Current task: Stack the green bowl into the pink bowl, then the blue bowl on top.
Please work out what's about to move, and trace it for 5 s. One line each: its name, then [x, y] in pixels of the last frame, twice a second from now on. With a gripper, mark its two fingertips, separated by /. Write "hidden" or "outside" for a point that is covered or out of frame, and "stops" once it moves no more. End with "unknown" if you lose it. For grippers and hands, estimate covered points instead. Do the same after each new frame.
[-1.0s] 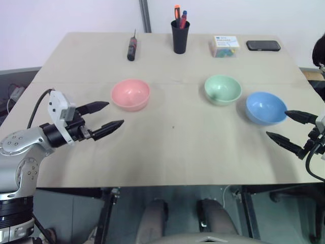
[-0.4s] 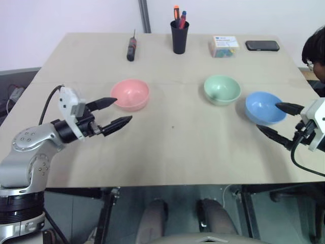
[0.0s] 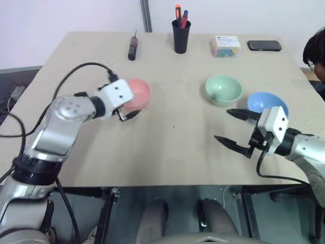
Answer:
pink bowl: [131, 95] [135, 91] [153, 102] [179, 117] [177, 117] [177, 117] [175, 118] stops
green bowl: [222, 90] [222, 90] [222, 90] [222, 90] [222, 90] [225, 87] [200, 74] [180, 110] [177, 116] [175, 116] [175, 116]
blue bowl: [266, 108] [266, 108] [266, 108] [266, 108] [266, 108] [266, 108] [262, 107] [263, 107] [262, 105] [248, 93] [232, 80]
left gripper: [127, 97]/[141, 110] [139, 99]/[144, 109] [160, 109]/[160, 123] [186, 120]/[183, 144] [161, 93]/[173, 119] [142, 111]/[154, 135] [133, 117]/[146, 140] [133, 111]/[144, 134] [147, 108]/[156, 134] [155, 110]/[162, 137] [150, 111]/[158, 136]
right gripper: [226, 111]/[214, 136] [227, 113]/[213, 139] [232, 114]/[217, 137] [238, 112]/[220, 135] [227, 89]/[214, 110] [217, 98]/[212, 103] [193, 91]/[186, 97] [191, 98]/[183, 114] [231, 90]/[217, 107] [238, 101]/[228, 106] [221, 94]/[212, 98]

